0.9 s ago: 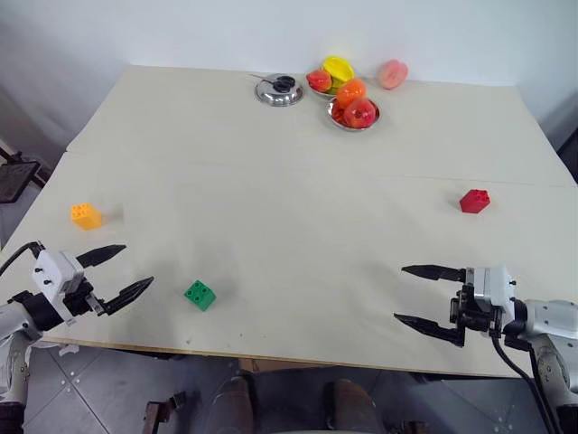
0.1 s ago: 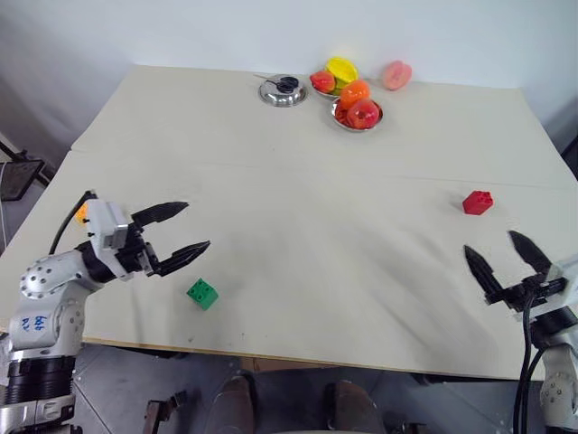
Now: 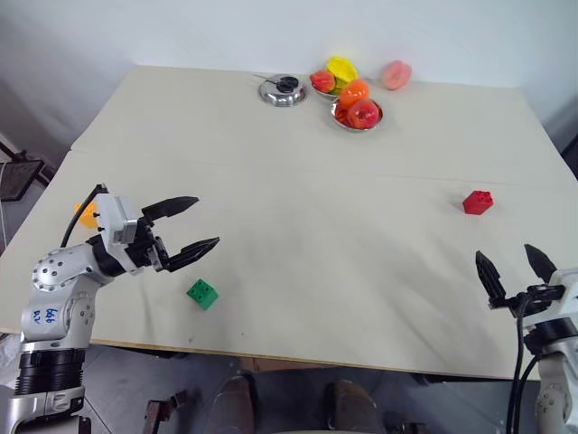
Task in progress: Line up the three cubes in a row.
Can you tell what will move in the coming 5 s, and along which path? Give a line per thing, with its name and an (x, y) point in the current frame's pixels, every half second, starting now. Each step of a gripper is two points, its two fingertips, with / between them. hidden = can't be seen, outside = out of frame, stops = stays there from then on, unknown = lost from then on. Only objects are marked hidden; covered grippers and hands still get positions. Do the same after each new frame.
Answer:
red cube: (478, 203) (473, 199) (469, 197) (407, 204) (382, 237) (377, 245) (377, 245) (383, 249) (383, 248) (388, 250) (389, 250)
green cube: (202, 294) (199, 296) (196, 297) (196, 297) (196, 297) (196, 297) (196, 297) (202, 295) (202, 295) (246, 241) (330, 239)
yellow-orange cube: (90, 213) (84, 218) (79, 220) (80, 220) (79, 221) (79, 222) (79, 222) (88, 216) (89, 216) (95, 213) (94, 212)
left gripper: (199, 199)/(219, 239) (221, 203)/(240, 241) (226, 203)/(245, 241) (224, 208)/(242, 246) (222, 211)/(240, 249) (213, 209)/(232, 245) (111, 259)/(144, 281) (142, 285)/(169, 317) (192, 281)/(210, 303) (250, 230)/(260, 251) (334, 229)/(338, 251)
right gripper: (525, 244)/(477, 250) (498, 199)/(457, 201) (481, 189)/(454, 193) (406, 195)/(398, 212) (378, 224)/(376, 246) (368, 218)/(370, 255) (362, 240)/(371, 289) (367, 262)/(378, 316) (381, 278)/(389, 335) (411, 280)/(408, 332) (434, 281)/(423, 332)

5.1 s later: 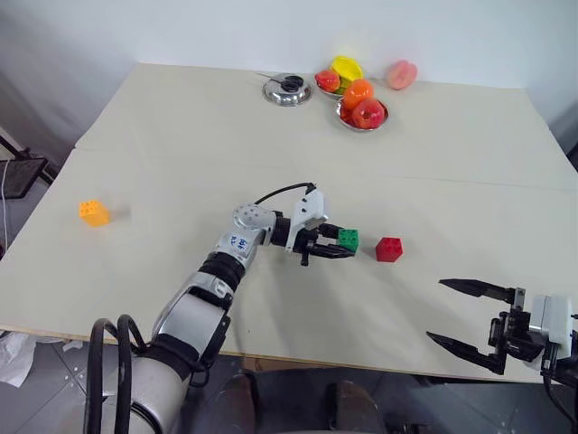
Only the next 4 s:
green cube: (348, 241) (331, 247) (331, 245) (327, 245) (332, 246) (327, 246) (326, 246) (329, 246) (331, 246)
yellow-orange cube: (94, 212) (98, 211) (93, 212) (89, 215) (98, 210) (89, 214) (143, 224) (242, 234) (283, 241)
left gripper: (351, 232)/(355, 254) (335, 240)/(338, 259) (281, 231)/(294, 255) (147, 224)/(181, 247) (41, 277)/(87, 273) (52, 230)/(97, 224) (127, 220)/(162, 221) (240, 228)/(253, 243) (285, 234)/(290, 253)
right gripper: (438, 281)/(425, 333) (437, 287)/(421, 337) (422, 275)/(408, 325) (379, 245)/(370, 297) (360, 232)/(356, 288) (355, 239)/(353, 294) (374, 249)/(365, 302) (406, 262)/(389, 310) (419, 268)/(397, 315)

